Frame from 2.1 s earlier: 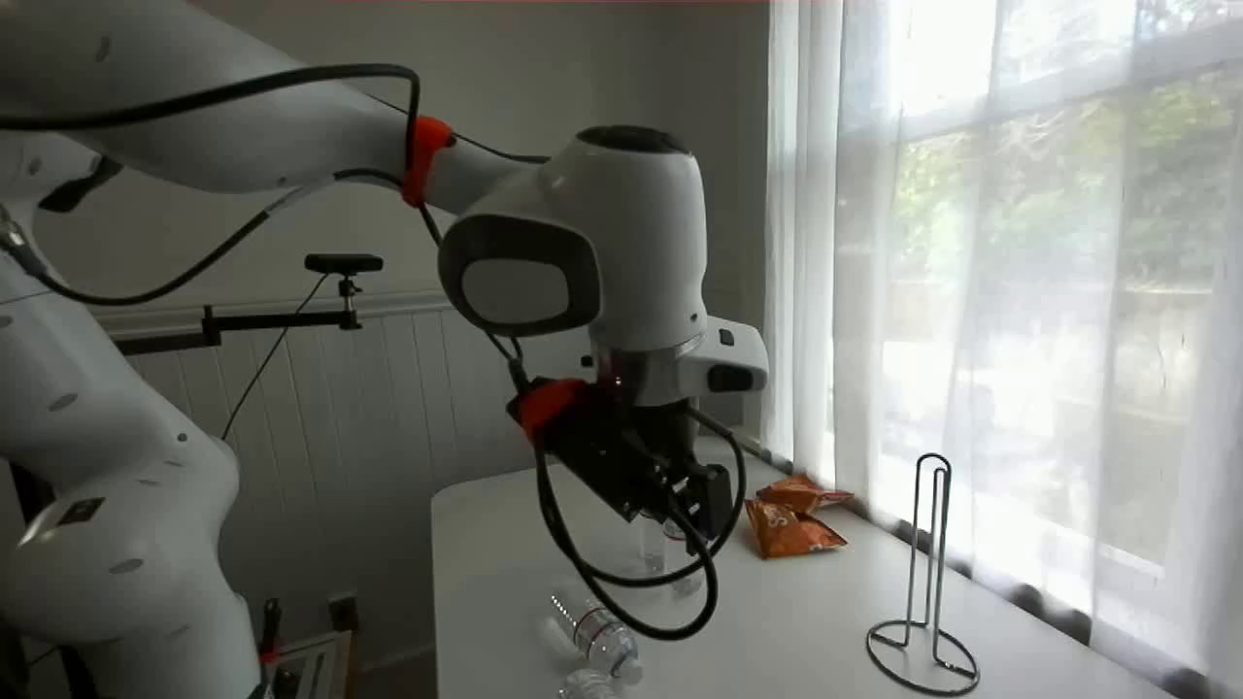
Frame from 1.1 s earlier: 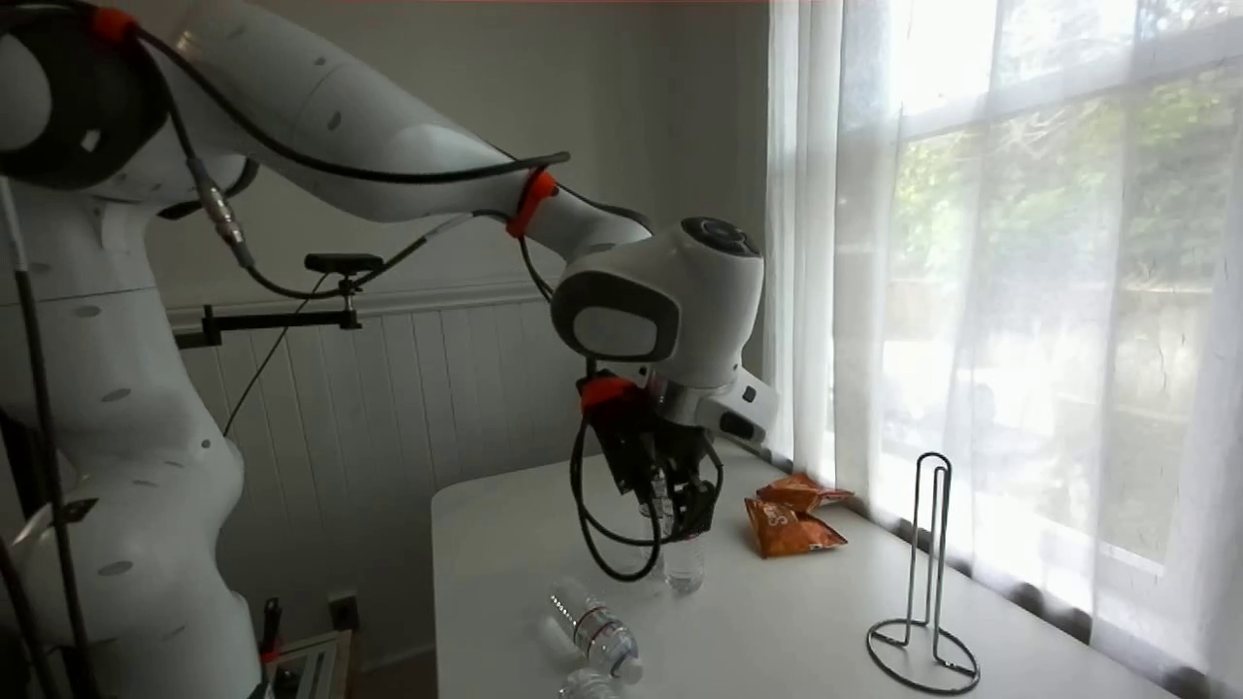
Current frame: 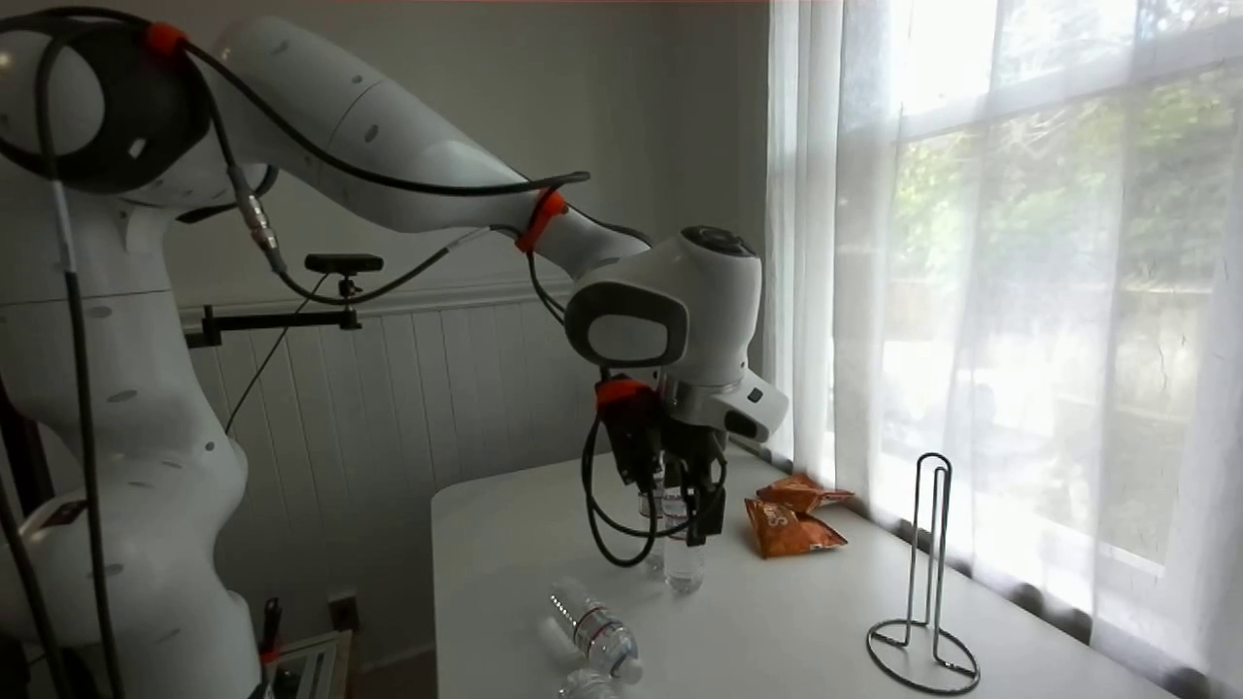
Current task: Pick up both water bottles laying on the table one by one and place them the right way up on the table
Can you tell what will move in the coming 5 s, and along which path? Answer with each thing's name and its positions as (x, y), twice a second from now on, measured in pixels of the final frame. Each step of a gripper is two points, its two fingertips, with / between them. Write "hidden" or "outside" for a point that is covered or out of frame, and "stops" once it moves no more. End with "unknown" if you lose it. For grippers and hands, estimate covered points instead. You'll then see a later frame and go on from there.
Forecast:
clear plastic water bottle: (592, 629) (592, 629) (592, 629) (592, 629) (592, 629) (592, 629) (592, 629) (593, 629) (595, 628) (602, 623) (613, 612)
gripper: (694, 545)/(672, 492) (669, 568)/(657, 521) (604, 602)/(617, 558) (571, 627)/(591, 582) (574, 637)/(601, 594) (580, 636)/(612, 595) (585, 643)/(619, 604) (599, 649)/(634, 609) (596, 655)/(629, 618) (610, 651)/(631, 627) (627, 637)/(644, 618)

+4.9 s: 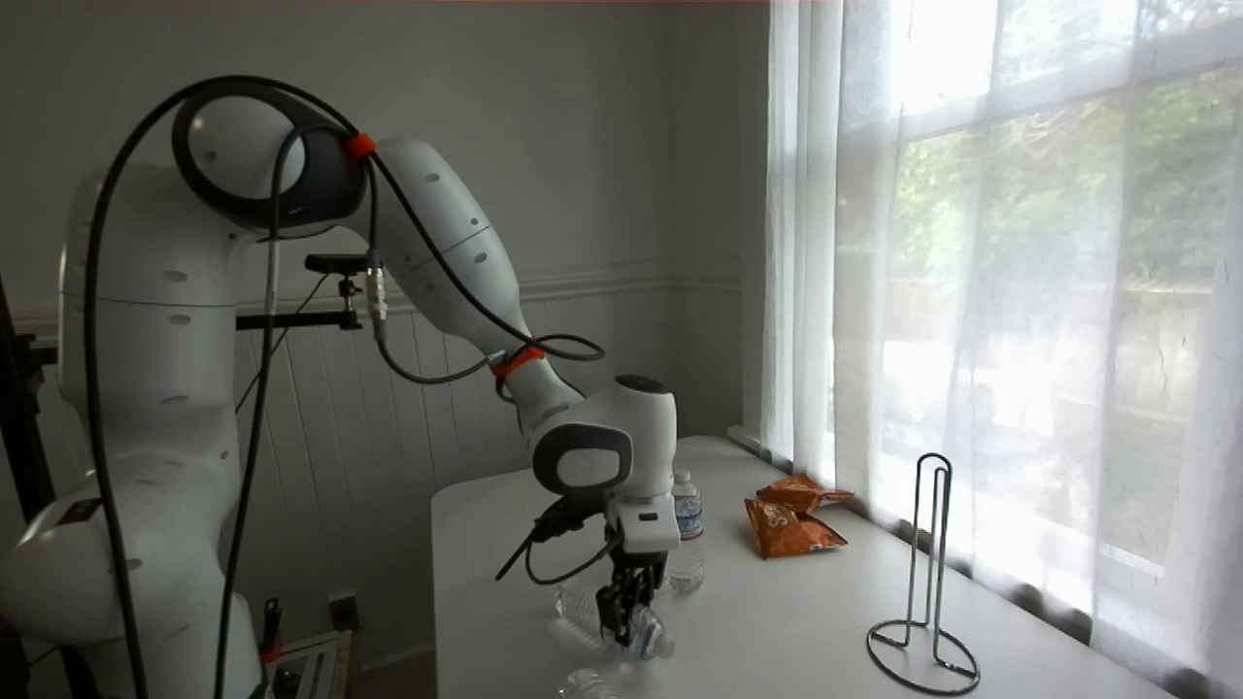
clear plastic water bottle: (610, 617) (623, 595) (639, 572) (648, 554) (647, 558) (646, 567) stops
gripper: (623, 643)/(640, 623) (637, 613)/(652, 595) (657, 582)/(669, 565) (668, 555)/(679, 539) (666, 557)/(677, 542) (660, 565)/(675, 553) (652, 547)/(669, 537) (645, 538)/(661, 530) (641, 550)/(658, 543) (639, 558)/(655, 551) (648, 540)/(664, 532)

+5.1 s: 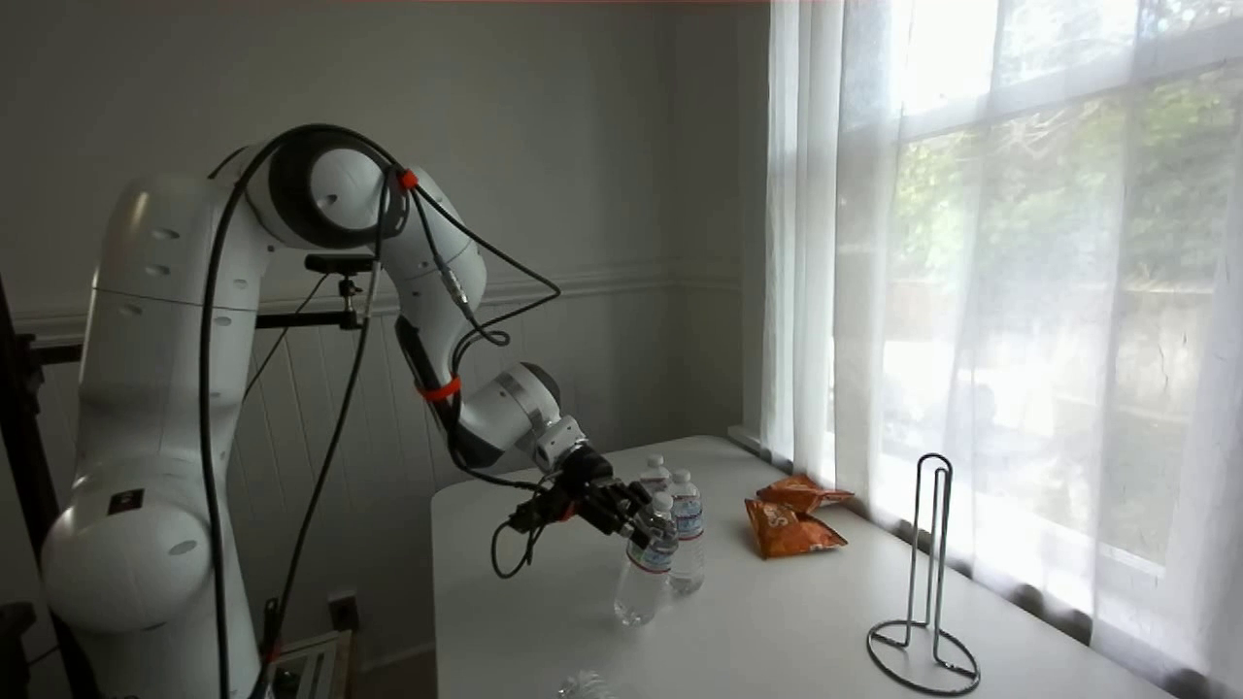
gripper: (649, 541)/(665, 533) (654, 540)/(670, 531) (654, 535)/(669, 526) (644, 535)/(668, 520) (640, 527)/(666, 514) (632, 530)/(656, 521) (606, 546)/(632, 542) (584, 557)/(610, 559) (573, 583)/(604, 586) (567, 609)/(604, 609) (562, 619)/(600, 618)

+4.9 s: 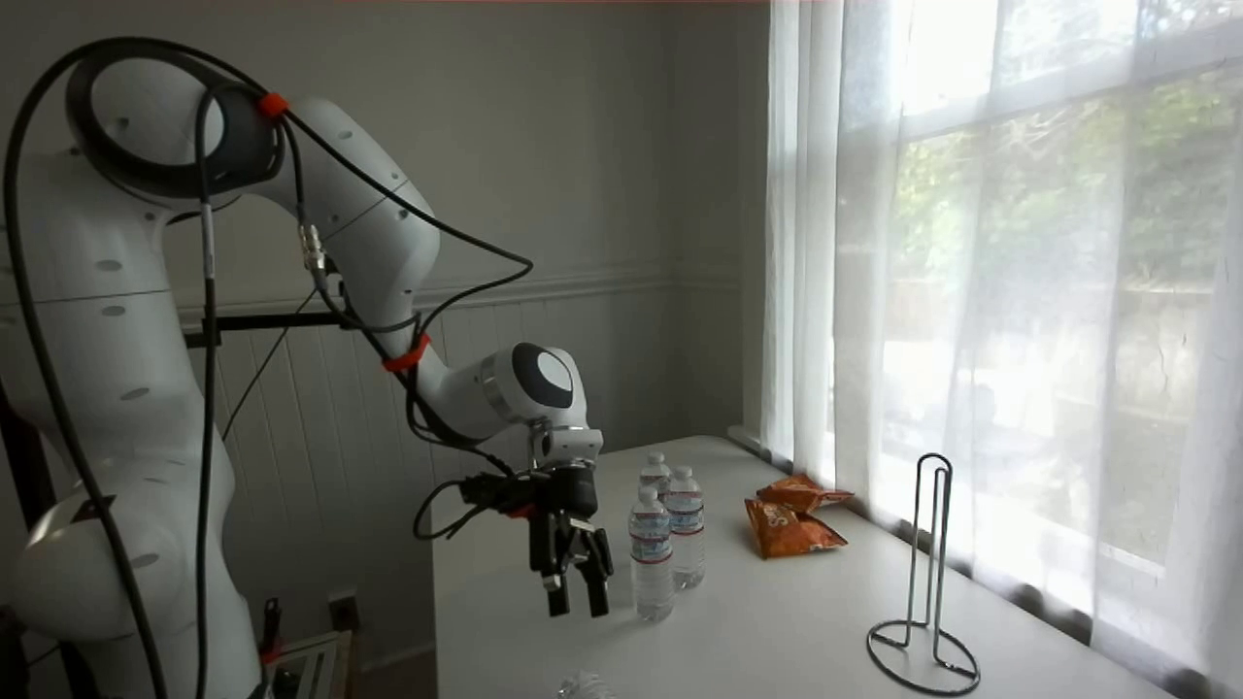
clear plastic water bottle: (590, 691) (590, 691) (590, 691) (590, 691) (590, 691) (590, 691) (590, 691) (590, 691) (606, 688) (635, 683) (663, 650)
gripper: (565, 612)/(602, 612) (566, 646)/(610, 637) outside/(622, 677) outside outside outside outside outside outside outside (683, 683)/(709, 660)

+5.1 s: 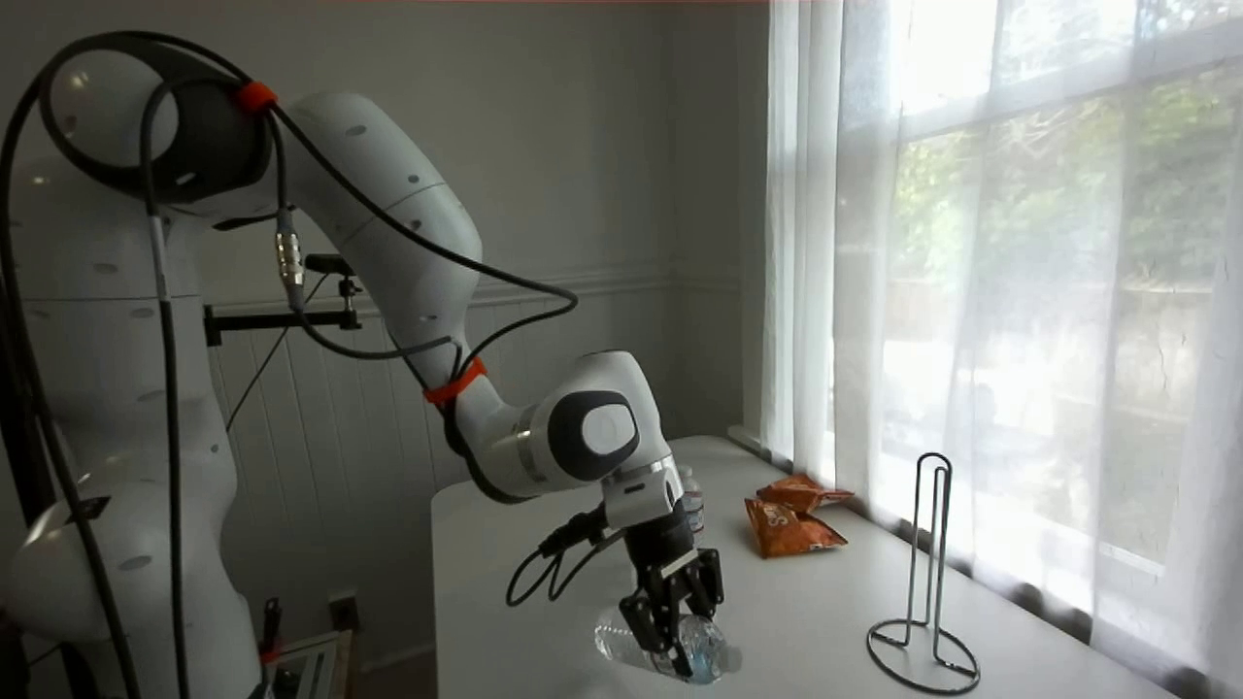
clear plastic water bottle: (666, 645) (681, 626) (682, 626) (690, 625) (700, 605) (702, 611) (696, 620) (694, 617) (695, 610) (695, 609) (691, 622)
gripper: (686, 675)/(712, 652) (707, 639)/(728, 615) (707, 637)/(726, 612) (716, 630)/(736, 606) (724, 594)/(740, 572) (726, 593)/(740, 573) (714, 602)/(729, 582) (708, 599)/(724, 578) (711, 574)/(727, 554) (707, 586)/(723, 566) (703, 606)/(722, 585)

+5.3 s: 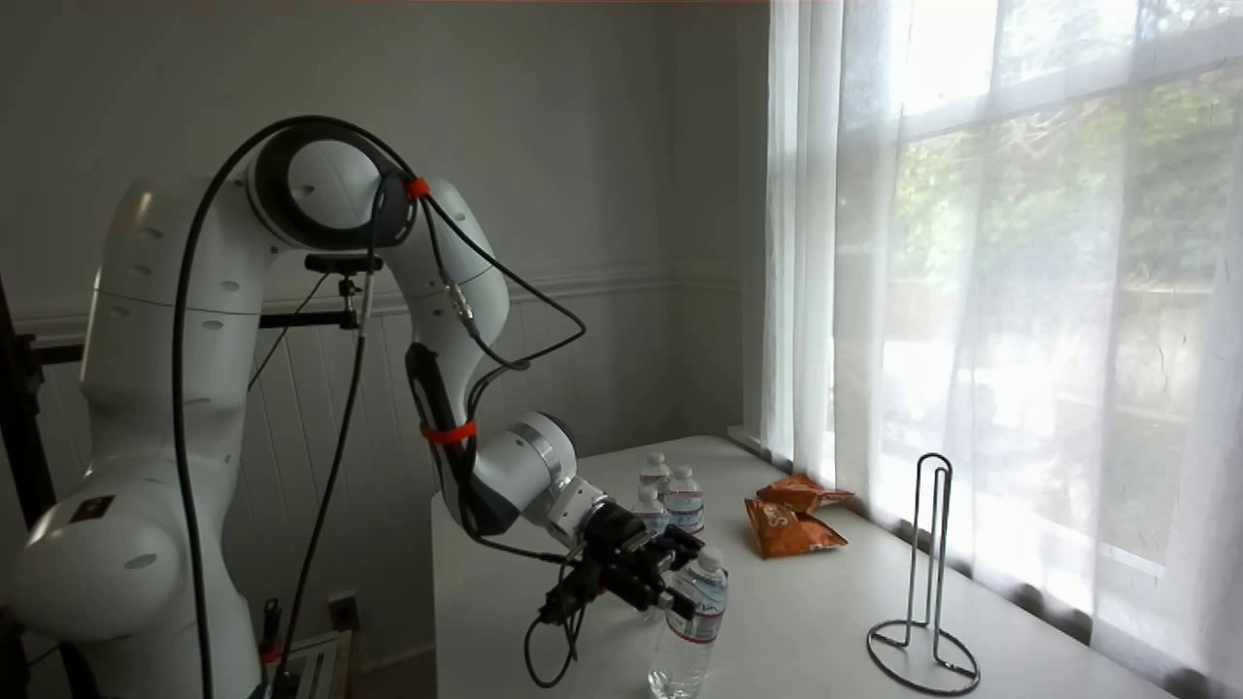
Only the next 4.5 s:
gripper: (695, 608)/(723, 578) (686, 611)/(720, 576) (691, 620)/(723, 583) (712, 607)/(741, 567) (710, 597)/(739, 558) (703, 587)/(742, 551) (668, 574)/(723, 540) (619, 549)/(689, 523) (604, 532)/(679, 510) (602, 517)/(675, 495)

